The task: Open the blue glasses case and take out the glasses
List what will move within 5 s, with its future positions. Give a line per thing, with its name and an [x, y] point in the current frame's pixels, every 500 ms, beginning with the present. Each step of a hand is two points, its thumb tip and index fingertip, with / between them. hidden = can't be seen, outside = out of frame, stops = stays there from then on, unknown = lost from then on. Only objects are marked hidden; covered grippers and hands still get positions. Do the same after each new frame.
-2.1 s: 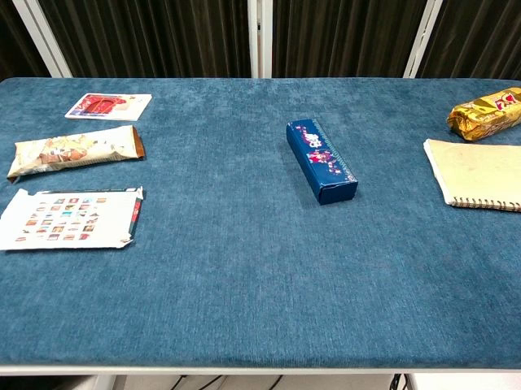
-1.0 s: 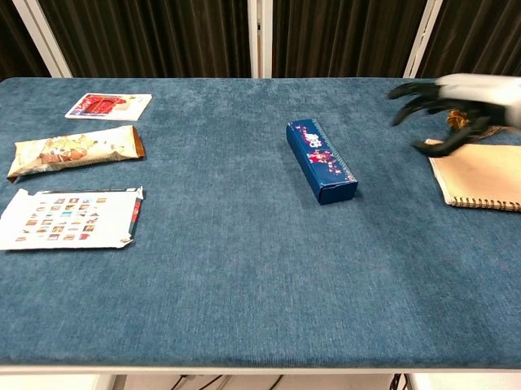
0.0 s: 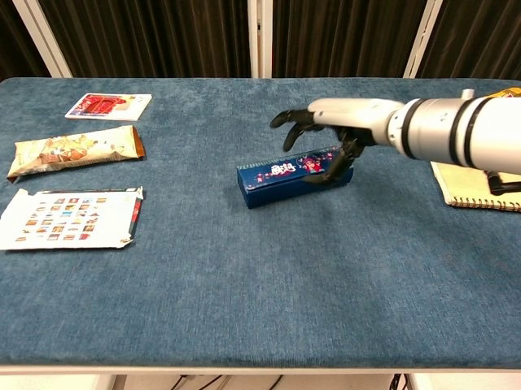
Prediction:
blue glasses case: [294, 176] [294, 176] [293, 175] [290, 172] [284, 167] [283, 168] [292, 179] [296, 203] [303, 210] [351, 236] [365, 248]
wire-frame glasses: hidden hidden hidden hidden [291, 176] [291, 176] [288, 188] [276, 203] [279, 207] [328, 213] [347, 219]
five-fingered robot hand: [304, 179]/[285, 149] [317, 180]/[295, 146] [306, 174]/[289, 153] [301, 160]/[286, 142] [295, 138]/[281, 109] [329, 143]/[314, 144] [342, 179]/[322, 184] [280, 167]/[255, 175] [249, 175]/[237, 186] [339, 177]/[323, 183] [348, 200]/[326, 186]

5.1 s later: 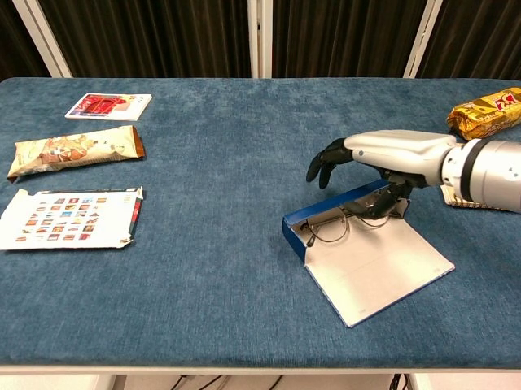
blue glasses case: [366, 249] [364, 248] [365, 244] [342, 207] [312, 163] [299, 152] [293, 162] stops
wire-frame glasses: [349, 220] [349, 218] [349, 213] [330, 180] [311, 144] [307, 152] [312, 182] [312, 182] [307, 184] [267, 207] [217, 235]
five-fingered robot hand: [344, 206]/[322, 187] [339, 204]/[318, 198] [343, 200]/[326, 193] [326, 169]/[309, 160] [306, 131]/[291, 114] [293, 123]/[280, 97] [283, 132]/[275, 91] [314, 176]/[303, 162] [307, 178]/[302, 176] [267, 196]/[253, 189] [294, 185]/[262, 148]

